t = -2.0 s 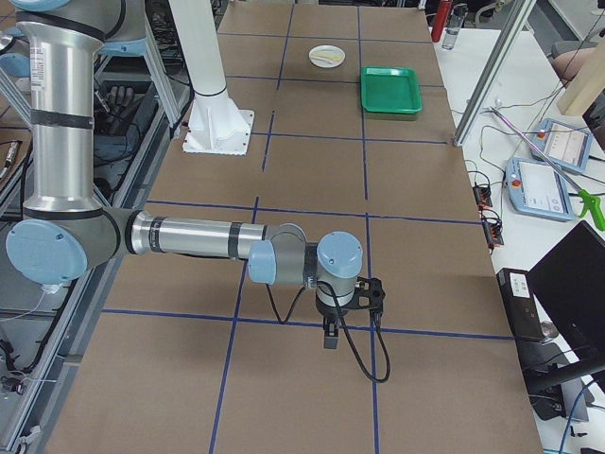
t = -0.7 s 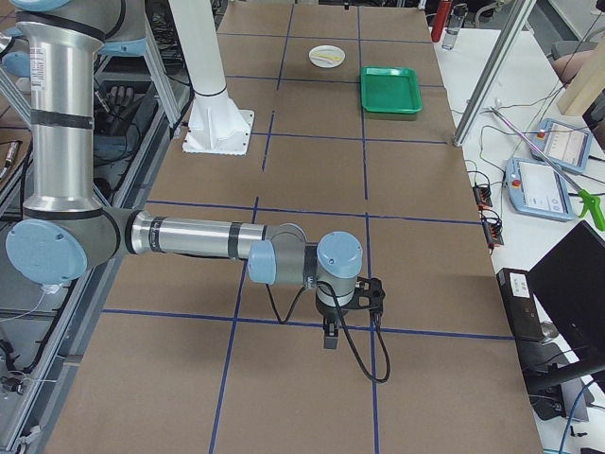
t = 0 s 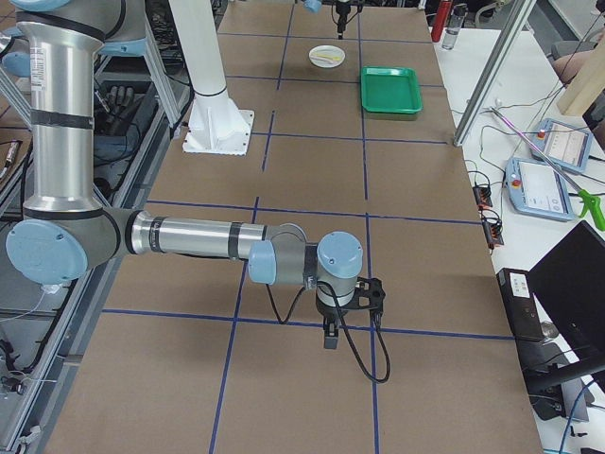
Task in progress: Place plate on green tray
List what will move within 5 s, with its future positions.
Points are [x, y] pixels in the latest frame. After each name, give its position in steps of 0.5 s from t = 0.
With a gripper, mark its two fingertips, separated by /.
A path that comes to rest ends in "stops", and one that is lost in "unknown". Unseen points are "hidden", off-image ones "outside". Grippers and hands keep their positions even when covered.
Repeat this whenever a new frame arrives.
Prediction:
white plate with yellow utensils: [327, 57] [327, 57] [328, 57] [330, 57] [332, 58] [339, 59] [349, 61] [373, 70] [392, 78] [391, 83] [391, 88]
robot's left gripper: [341, 35]/[338, 43] [339, 43]/[335, 52] [337, 48]/[334, 54] [334, 53]/[333, 55] [333, 54]/[333, 55] [335, 54]/[335, 55] [352, 55]/[352, 55] [374, 63]/[374, 63] [380, 77]/[381, 77] [380, 81]/[380, 82] [377, 70]/[383, 73]

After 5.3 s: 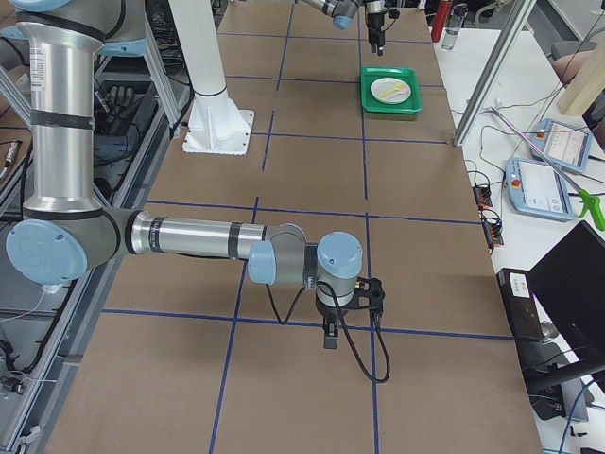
robot's left gripper: [371, 55]/[376, 57] [364, 27]/[363, 32] outside/[359, 2] outside outside outside outside outside stops

